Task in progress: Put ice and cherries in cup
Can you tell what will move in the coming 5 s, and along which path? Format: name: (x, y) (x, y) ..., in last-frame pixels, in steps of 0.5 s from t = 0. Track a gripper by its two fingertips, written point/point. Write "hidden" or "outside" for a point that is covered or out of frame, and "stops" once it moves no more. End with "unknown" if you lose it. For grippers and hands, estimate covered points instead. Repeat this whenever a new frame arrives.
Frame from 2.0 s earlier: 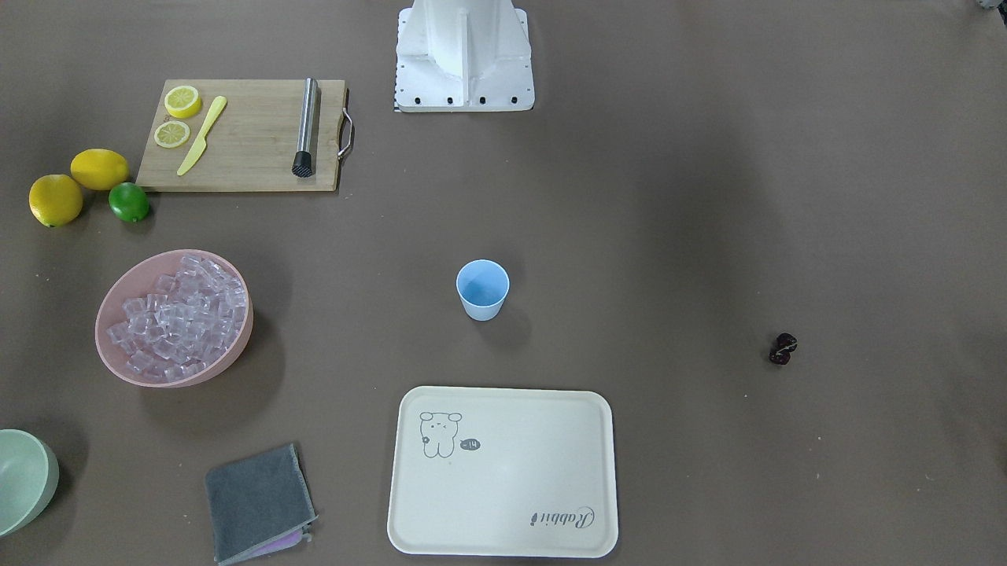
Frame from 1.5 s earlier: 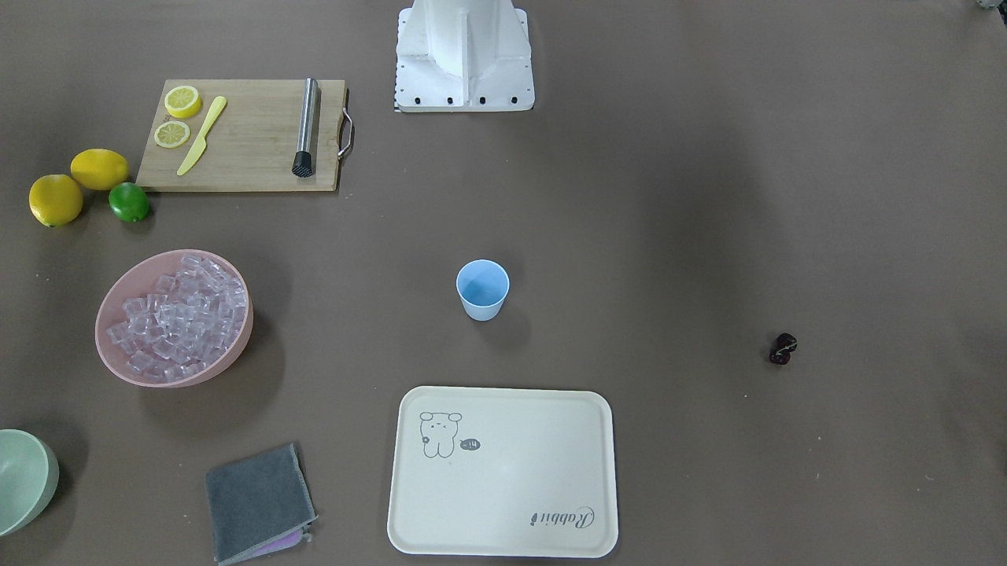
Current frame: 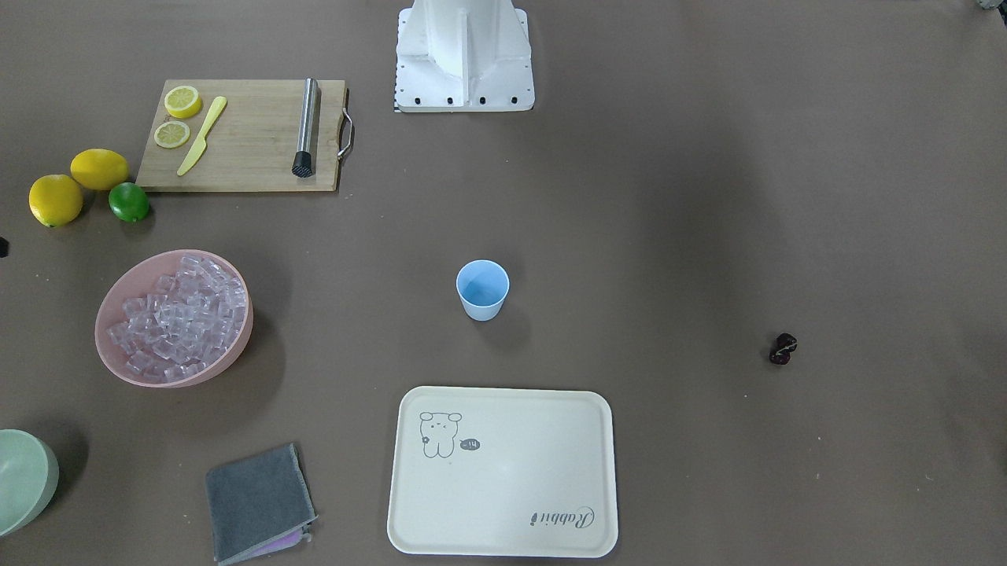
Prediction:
clear ice cube: (192, 325) (192, 325) (192, 325) (192, 325) (192, 325) (192, 325) (192, 325) (191, 326) (191, 327) (192, 324) (212, 313)
robot's right gripper: outside (170, 258)/(105, 285) (208, 265)/(151, 292) (214, 283)/(156, 310) (209, 309)/(151, 336) (209, 314)/(150, 340) (211, 309)/(153, 333) (207, 310)/(159, 331) (198, 314)/(175, 323) (201, 310)/(177, 319) (190, 306)/(166, 316)

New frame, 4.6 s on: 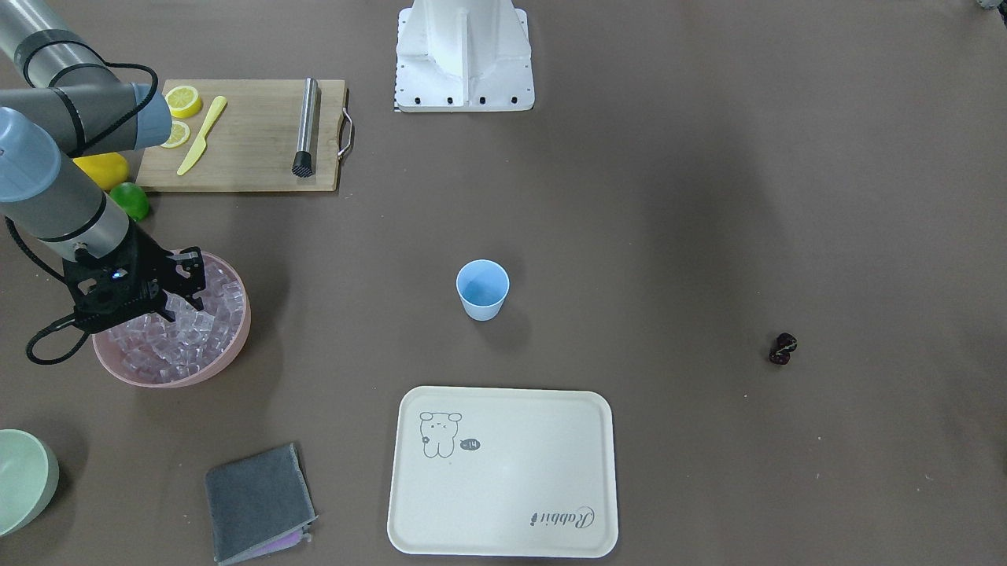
clear ice cube: (192, 324) (220, 309) (285, 296) (414, 285) (485, 280) (486, 284) (485, 291) (483, 298) stops
robot's right gripper: (200, 309)/(176, 318) (191, 305)/(167, 316) (324, 295)/(300, 304) (484, 272)/(460, 280) (499, 275)/(477, 283) (499, 280)/(477, 287) (500, 292)/(460, 304) (428, 310)/(360, 330) (257, 322)/(189, 343) (237, 311)/(173, 332) (223, 313)/(161, 335)

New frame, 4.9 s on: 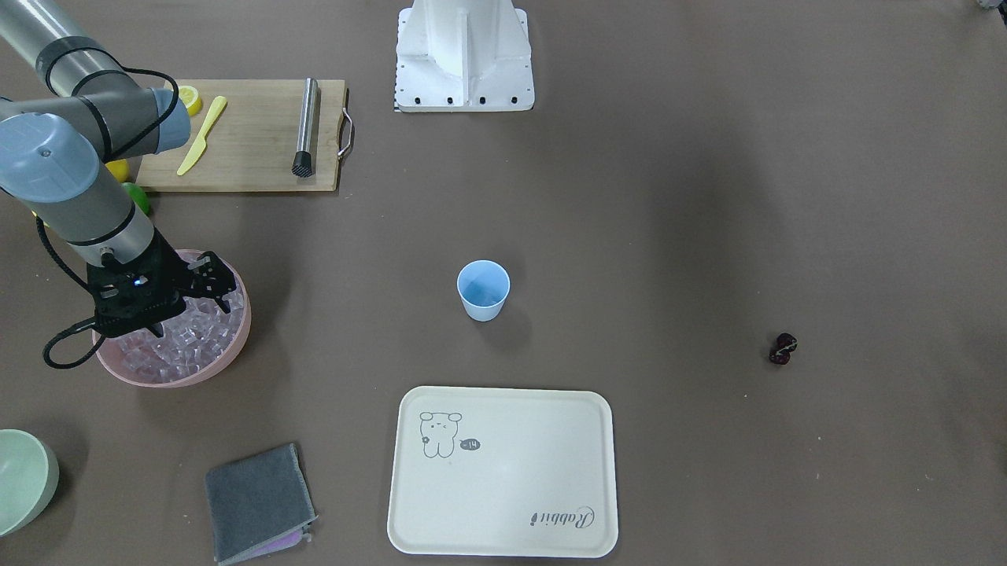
robot's right gripper: (226, 312)/(165, 334) (210, 317)/(148, 340) (210, 330)/(149, 352) (210, 328)/(153, 350) (202, 324)/(146, 344) (202, 320)/(147, 340) (208, 319)/(153, 339) (212, 317)/(159, 336) (203, 323)/(172, 334) (202, 323)/(172, 334) (189, 309)/(158, 320)

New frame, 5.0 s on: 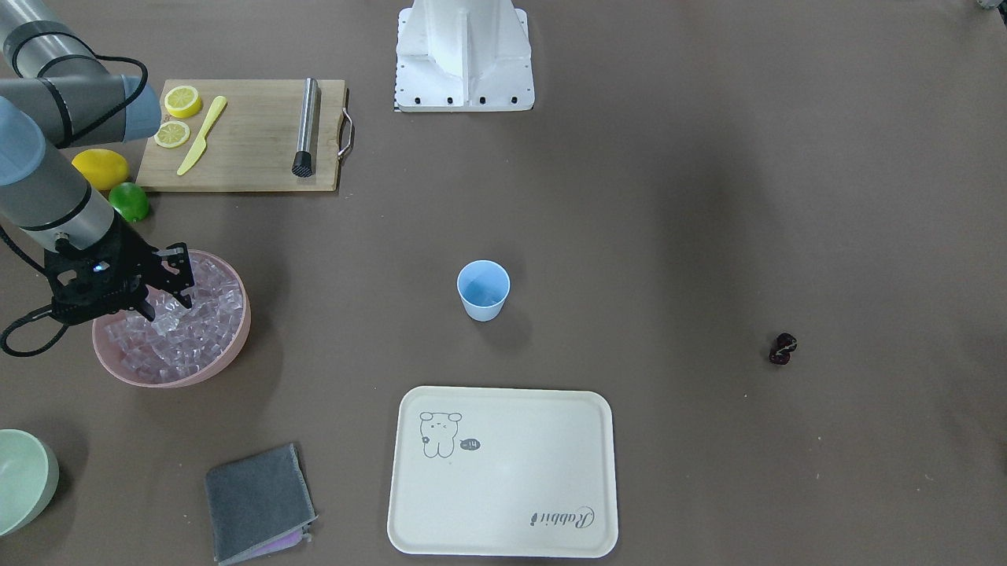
clear ice cube: (168, 313) (293, 301) (396, 294) (459, 293) (491, 292) stops
robot's left gripper: outside outside outside outside outside outside outside outside outside (1004, 329)/(936, 312) (917, 345)/(851, 325)
robot's right gripper: (189, 306)/(157, 318) (266, 275)/(232, 285) (452, 282)/(420, 288) (513, 286)/(483, 290) (511, 282)/(482, 287) (499, 281)/(467, 286) (498, 275)/(445, 284) (332, 320)/(266, 340) outside outside outside

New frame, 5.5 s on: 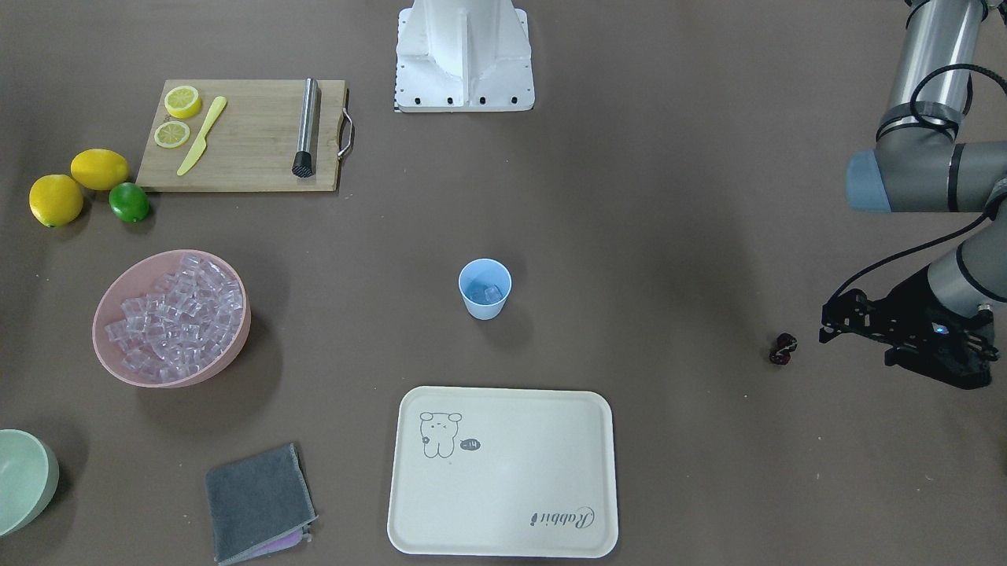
dark red cherries: (782, 349) (782, 349) (782, 349) (782, 350) (782, 354) (782, 358) (695, 345) (589, 329) (493, 314) (498, 311) (503, 307)
robot's left gripper: (883, 359)/(823, 338) (842, 361)/(787, 339) (810, 361)/(758, 341) (807, 361)/(761, 344) (797, 359)/(766, 349) (786, 361)/(775, 357) (723, 374)/(712, 370) (569, 335)/(559, 331) (495, 318)/(484, 314) (479, 314)/(468, 310) (514, 320)/(504, 316)

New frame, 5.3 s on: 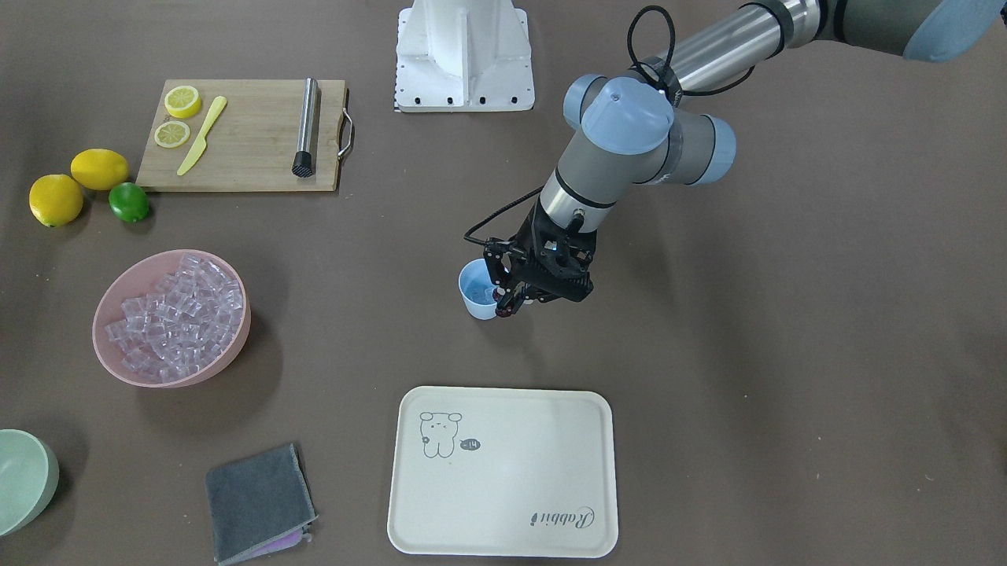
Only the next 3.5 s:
dark red cherries: (507, 305) (499, 300) (491, 296) (483, 291) stops
robot's left gripper: (511, 311)/(501, 307) (495, 290)/(486, 286) (497, 289)/(478, 282) (570, 318)/(511, 298) (822, 372)/(757, 355) (1000, 376)/(927, 362) outside/(1005, 347) outside/(1005, 322)

